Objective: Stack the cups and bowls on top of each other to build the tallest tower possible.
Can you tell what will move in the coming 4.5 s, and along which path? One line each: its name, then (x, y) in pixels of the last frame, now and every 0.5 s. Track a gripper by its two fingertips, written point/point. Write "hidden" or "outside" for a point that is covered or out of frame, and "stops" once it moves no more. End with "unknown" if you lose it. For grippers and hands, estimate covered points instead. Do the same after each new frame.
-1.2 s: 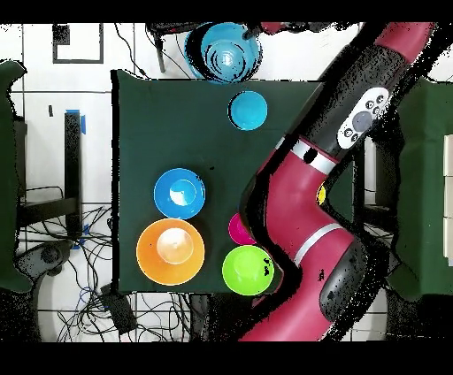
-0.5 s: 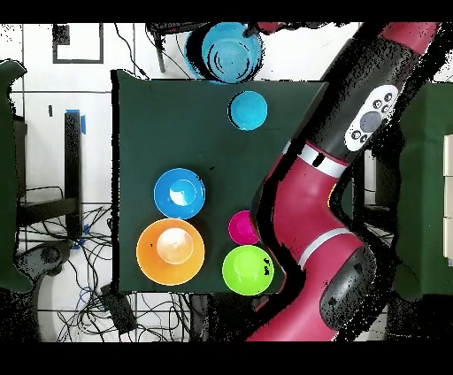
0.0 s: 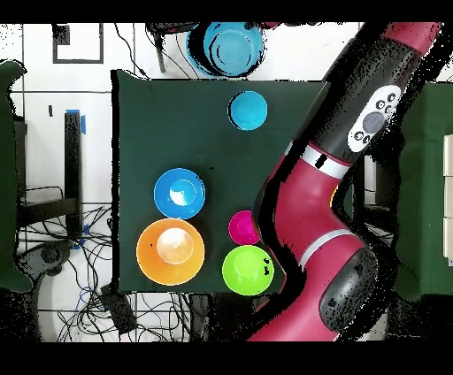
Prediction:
large light blue cup: (233, 47) (236, 46) (243, 48) (247, 48) (246, 47) (245, 45) (246, 47) (252, 51) (258, 51) (258, 48)
gripper: (252, 22)/(252, 22) (254, 21)/(254, 21) (264, 26)/(264, 26) (268, 28)/(268, 28) (266, 27)/(266, 27) (266, 25)/(266, 25) (265, 26)/(265, 26) (269, 32)/(269, 32) (275, 33)/(275, 33) (275, 24)/(275, 24)

